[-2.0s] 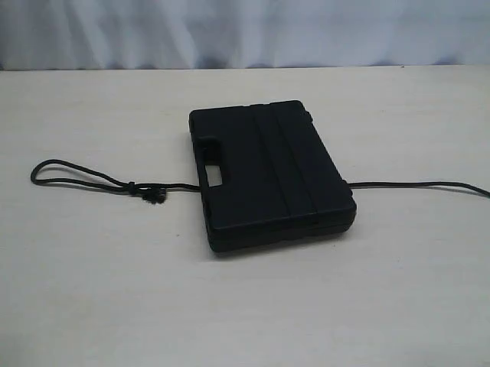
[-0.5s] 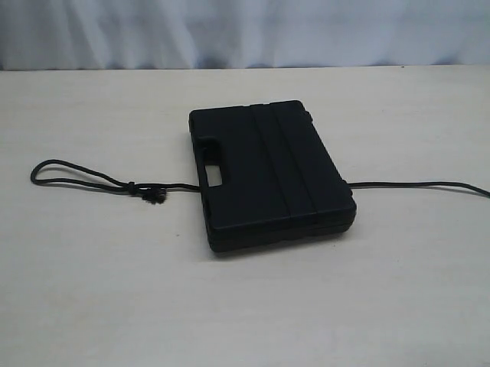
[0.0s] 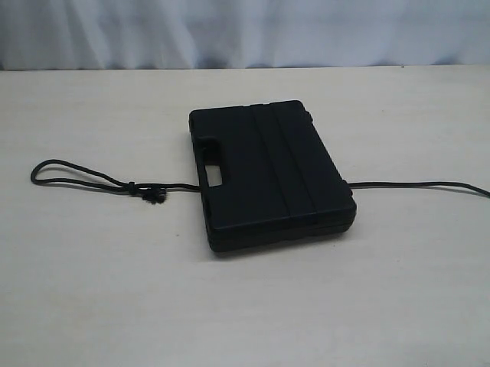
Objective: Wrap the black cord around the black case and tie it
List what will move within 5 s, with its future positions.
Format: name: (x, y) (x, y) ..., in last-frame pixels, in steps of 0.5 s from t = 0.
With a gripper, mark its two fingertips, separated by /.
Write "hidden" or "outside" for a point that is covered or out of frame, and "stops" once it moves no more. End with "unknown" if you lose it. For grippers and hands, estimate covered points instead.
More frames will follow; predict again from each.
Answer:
black plastic case: (270, 175) (270, 175) (270, 175) (270, 175) (270, 175) (270, 175) (271, 173) (279, 174) (279, 174) (284, 177) (253, 171)
black cord with loop: (230, 187) (230, 187) (230, 187) (230, 187) (230, 187) (230, 187) (230, 187) (236, 187) (236, 187) (240, 189) (220, 203)
left gripper: outside (61, 100)/(52, 104) (167, 128)/(152, 152) (189, 123)/(192, 156) (204, 137)/(198, 165) (218, 151)/(205, 173) (223, 156)/(212, 177) (227, 160)/(218, 177) (229, 164)/(220, 177) (230, 163)/(223, 174) (217, 129)/(210, 138)

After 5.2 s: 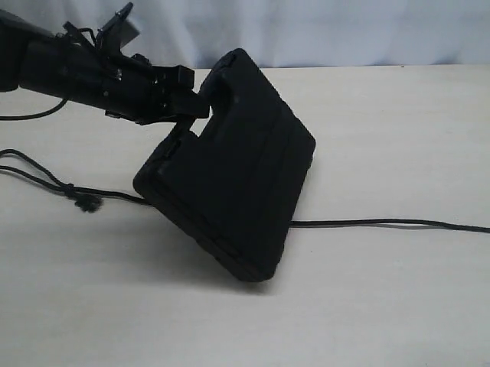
black plastic case: (231, 167) (240, 172) (268, 189) (274, 192) (280, 196) (282, 198) (280, 198) (277, 198) (275, 197) (273, 196) (270, 195)
black cord with loop: (205, 212) (200, 219) (205, 232) stops
left gripper: (208, 106)/(201, 115) (244, 94)/(236, 108) (280, 107)/(268, 122) (294, 118)/(278, 131) (307, 129)/(289, 139) (314, 135)/(293, 143) (310, 133)/(288, 141) (306, 131)/(284, 140) (302, 131)/(280, 139) (298, 130)/(276, 138) (293, 128)/(272, 136)

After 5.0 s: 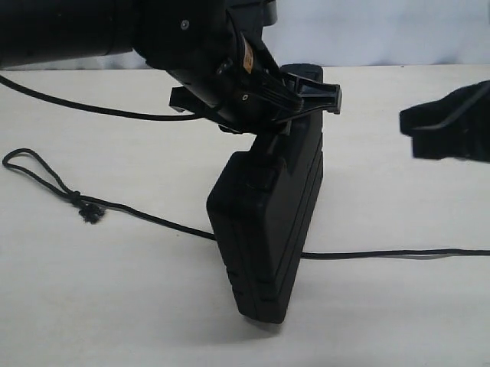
black plastic case: (270, 195) (270, 194) (270, 190) (269, 189) (273, 186) (273, 177) (275, 174) (277, 174) (283, 173) (292, 171) (298, 168)
left gripper: (293, 128)/(272, 136) (292, 128)/(271, 135) (287, 123)/(267, 131) (286, 122)/(266, 130) (291, 121)/(270, 128) (291, 111)/(270, 119) (291, 110)/(269, 118) (292, 111)/(269, 119) (292, 111)/(269, 118) (296, 106)/(254, 114) (311, 85)/(223, 93)
right gripper: (401, 120)/(413, 148) (358, 200)/(339, 263) (329, 233)/(284, 339) (322, 237)/(230, 314) (330, 202)/(227, 272) (322, 182)/(227, 234) (320, 171)/(225, 222) (321, 162)/(223, 215) (322, 164)/(238, 208) (323, 172)/(259, 200) (333, 170)/(273, 195)

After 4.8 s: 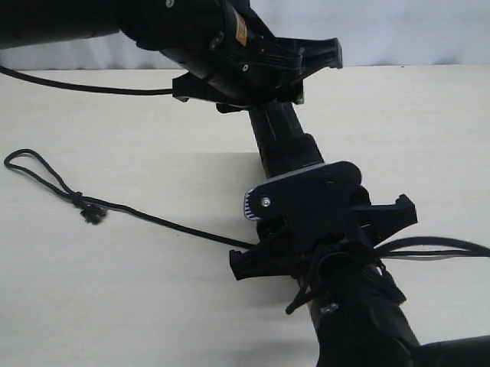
black cord with loop: (207, 236) (207, 236) (207, 236) (207, 236) (207, 236) (207, 236) (207, 236) (208, 237) (209, 240) (212, 244) (214, 252)
left gripper: (301, 100)/(231, 109) (326, 62)/(211, 67) (242, 87)/(163, 101) (158, 112)/(114, 136) (107, 141)/(77, 166) (105, 174)/(56, 192) (103, 191)/(48, 206) (97, 188)/(54, 202) (88, 181)/(65, 190) (88, 163)/(78, 168) (119, 139)/(113, 146)
right gripper: (329, 171)/(269, 196) (338, 169)/(279, 193) (342, 167)/(285, 190) (346, 165)/(292, 187) (346, 165)/(293, 186) (340, 165)/(287, 188) (337, 165)/(284, 188) (336, 165)/(283, 188) (335, 164)/(282, 188) (343, 160)/(289, 184) (355, 161)/(300, 184)

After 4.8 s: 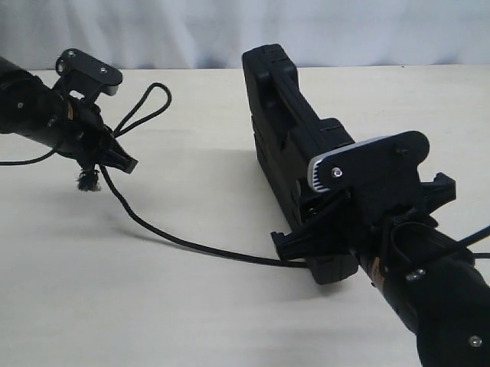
black plastic case: (302, 164) (303, 164) (309, 162) (309, 163) (306, 164) (299, 167) (294, 173) (294, 177) (295, 180) (283, 177) (271, 174)
black cord with loop: (214, 251) (214, 253) (208, 273) (212, 274) (215, 271) (219, 262) (220, 245) (225, 234) (230, 229) (234, 232) (237, 233)
left gripper: (112, 143)/(105, 150) (131, 134)/(124, 141) (151, 149)/(151, 160) (169, 149)/(169, 160) (180, 146)/(180, 156) (186, 135)/(186, 146) (186, 120)/(186, 130) (195, 108)/(196, 118) (207, 102)/(208, 112) (216, 110)/(217, 120) (226, 114)/(225, 124)
right gripper: (354, 161)/(299, 184) (355, 161)/(300, 184) (360, 158)/(305, 182) (360, 159)/(305, 183) (357, 160)/(302, 184) (355, 161)/(300, 186) (356, 159)/(298, 185) (359, 157)/(300, 183) (361, 156)/(302, 181) (345, 154)/(287, 179) (328, 151)/(272, 176)

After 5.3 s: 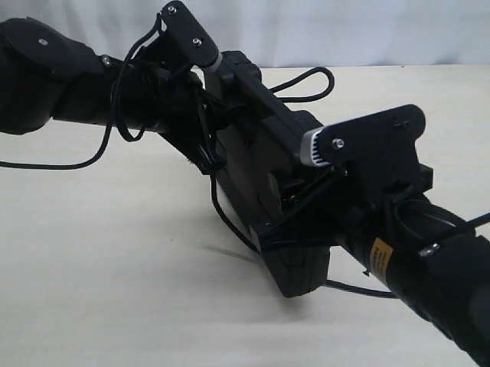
black plastic case: (270, 173) (267, 172) (266, 172) (266, 171) (266, 171) (266, 171) (255, 169) (243, 168) (230, 169) (202, 183) (181, 208)
black cord with loop: (238, 233) (239, 234) (240, 234) (240, 234) (240, 234) (240, 234) (238, 230) (235, 225) (230, 220) (215, 214) (204, 225)
left gripper: (233, 112)/(232, 121) (234, 114)/(233, 123) (237, 114)/(236, 123) (240, 116)/(239, 125) (243, 113)/(245, 129) (246, 107)/(254, 136) (226, 91)/(230, 113) (205, 74)/(204, 89) (186, 59)/(181, 68) (188, 61)/(183, 72) (190, 64)/(184, 76)
right gripper: (326, 149)/(270, 174) (319, 163)/(266, 189) (314, 171)/(262, 197) (312, 171)/(260, 196) (312, 171)/(260, 196) (312, 171)/(260, 196) (302, 171)/(251, 200) (291, 172)/(241, 204) (278, 174)/(230, 210) (251, 186)/(205, 228) (225, 212)/(186, 254)

